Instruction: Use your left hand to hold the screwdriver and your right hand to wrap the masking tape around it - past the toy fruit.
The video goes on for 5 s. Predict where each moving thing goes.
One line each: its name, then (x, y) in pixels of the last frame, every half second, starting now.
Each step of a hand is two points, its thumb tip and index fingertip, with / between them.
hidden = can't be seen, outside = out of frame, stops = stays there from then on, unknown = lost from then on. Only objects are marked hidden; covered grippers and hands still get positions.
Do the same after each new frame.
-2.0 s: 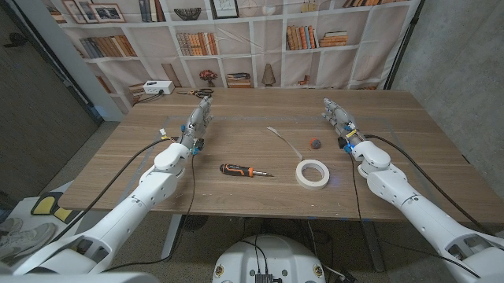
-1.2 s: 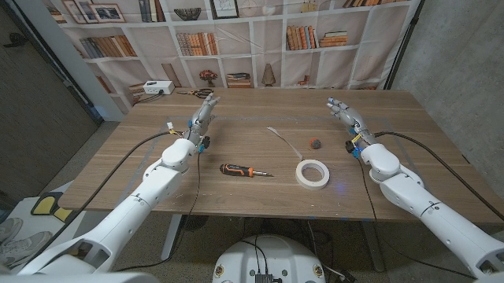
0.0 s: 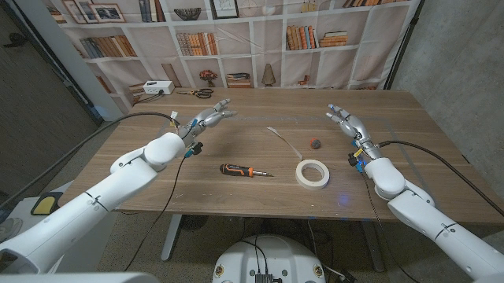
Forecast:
left robot hand: (236, 113)/(230, 100) (239, 126)/(239, 109) (244, 138)/(243, 121) (239, 147)/(240, 130) (236, 157)/(239, 137) (233, 167)/(240, 146) (232, 171)/(242, 151) (237, 175)/(246, 156) (243, 179)/(252, 162) (243, 178)/(253, 162) (239, 174)/(250, 159)
right robot hand: (327, 114)/(329, 105) (327, 117)/(330, 108) (329, 121)/(332, 111) (330, 122)/(333, 112) (332, 123)/(335, 114) (335, 126)/(338, 116) (339, 128)/(341, 119) stops

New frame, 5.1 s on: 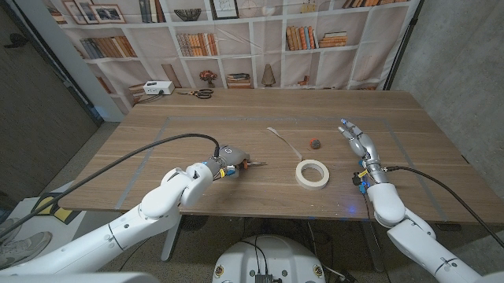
black and orange screwdriver: (239, 166) (239, 163) (239, 152) (243, 134) (247, 127) (246, 118) (246, 114) (246, 110) (247, 108) stops
left robot hand: (238, 174)/(249, 159) (239, 169)/(247, 155) (242, 156)/(247, 142) (247, 141)/(252, 127) (252, 133)/(256, 120) (253, 123)/(255, 111) (252, 119)/(255, 106) (251, 116)/(255, 102) (251, 114)/(256, 100) (252, 112)/(257, 99) (254, 109)/(258, 96)
right robot hand: (339, 127)/(342, 119) (337, 127)/(340, 119) (335, 126)/(339, 119) (336, 131)/(339, 123) (336, 138)/(340, 131) (335, 140)/(339, 133) (329, 143)/(333, 135) (321, 148)/(326, 139) (306, 162)/(314, 152) (300, 173)/(310, 161) (302, 182)/(310, 167)

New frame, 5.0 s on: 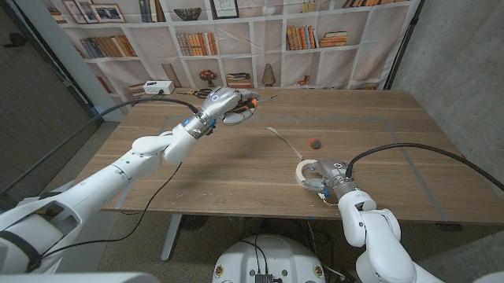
black and orange screwdriver: (248, 105) (250, 105) (250, 104) (250, 103) (250, 102) (250, 101) (251, 100) (252, 101) (252, 102) (254, 104) (259, 108)
white masking tape roll: (313, 174) (313, 174) (312, 171) (315, 166) (321, 160) (325, 154) (305, 164) (316, 140) (327, 116) (332, 97) (330, 87)
red toy strawberry: (315, 144) (315, 144) (315, 144) (315, 144) (315, 144) (317, 142) (291, 157) stops
left robot hand: (254, 109)/(258, 96) (255, 108)/(260, 95) (256, 108)/(261, 94) (256, 107)/(260, 94) (255, 106)/(260, 93) (256, 105)/(260, 92) (257, 105)/(261, 91) (258, 106)/(261, 92) (259, 107)/(261, 93) (261, 109)/(263, 95) (266, 113)/(269, 100)
right robot hand: (302, 182)/(310, 167) (306, 186)/(309, 171) (311, 185)/(308, 171) (315, 179)/(313, 166) (320, 171)/(322, 160) (328, 165)/(328, 156) (312, 174)/(313, 163) (322, 153)/(323, 142) (332, 131)/(333, 121) (337, 115)/(339, 105) (335, 105)/(337, 95)

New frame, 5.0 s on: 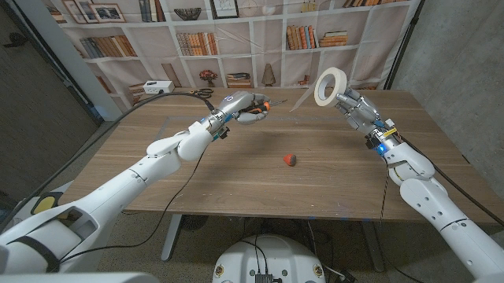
black and orange screwdriver: (259, 108) (266, 111) (270, 112) (272, 109) (273, 105) (274, 101) (275, 98) (277, 95) stops
white masking tape roll: (330, 87) (327, 79) (322, 76) (325, 77) (332, 85) (334, 100) (330, 113) (326, 121) (323, 125) (321, 129) (320, 129)
left robot hand: (266, 113)/(269, 100) (273, 116)/(276, 103) (278, 117)/(281, 105) (279, 115)/(282, 103) (279, 110)/(281, 98) (282, 106)/(282, 94) (284, 103)/(285, 90) (285, 100)/(286, 88) stops
right robot hand: (335, 105)/(337, 95) (332, 97)/(334, 87) (330, 93)/(330, 84) (333, 94)/(332, 85) (340, 101)/(338, 93) (344, 113)/(343, 106) (339, 121)/(340, 114) (333, 127)/(335, 119) (328, 131)/(331, 122) (324, 135)/(326, 126) (322, 135)/(324, 126)

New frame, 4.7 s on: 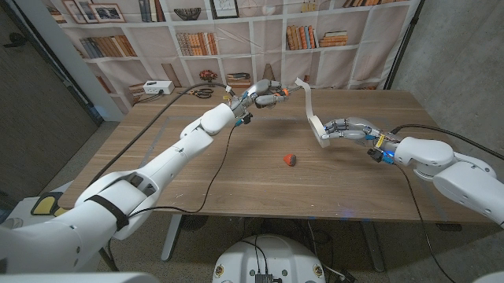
white masking tape roll: (320, 131) (320, 128) (314, 125) (307, 119) (304, 110) (310, 99) (318, 88) (321, 79) (317, 69) (308, 66) (311, 66)
right robot hand: (322, 137)/(324, 128) (322, 134)/(324, 125) (314, 130)/(318, 122) (307, 124)/(311, 117) (303, 116)/(307, 109) (309, 105)/(313, 98) (316, 95)/(321, 88) (318, 86)/(324, 79) (316, 77)/(322, 70) (309, 75)/(314, 67) (312, 75)/(317, 67)

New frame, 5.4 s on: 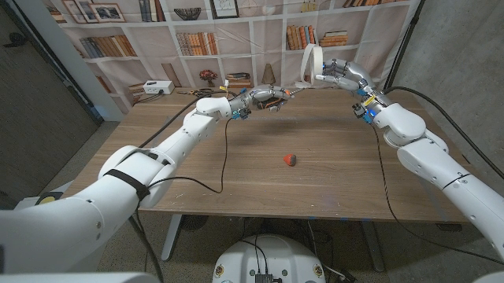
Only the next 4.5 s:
white masking tape roll: (317, 66) (321, 72) (323, 87) (325, 99) (326, 110) (328, 121) (326, 120) (324, 109) (326, 97) (330, 86)
right robot hand: (317, 76)/(322, 67) (322, 84)/(327, 75) (326, 98)/(329, 86) (329, 110)/(331, 98) (330, 119)/(332, 108) (330, 128)/(333, 118) (328, 126)/(331, 116) (324, 116)/(328, 107) (325, 105)/(330, 97) (328, 96)/(334, 88)

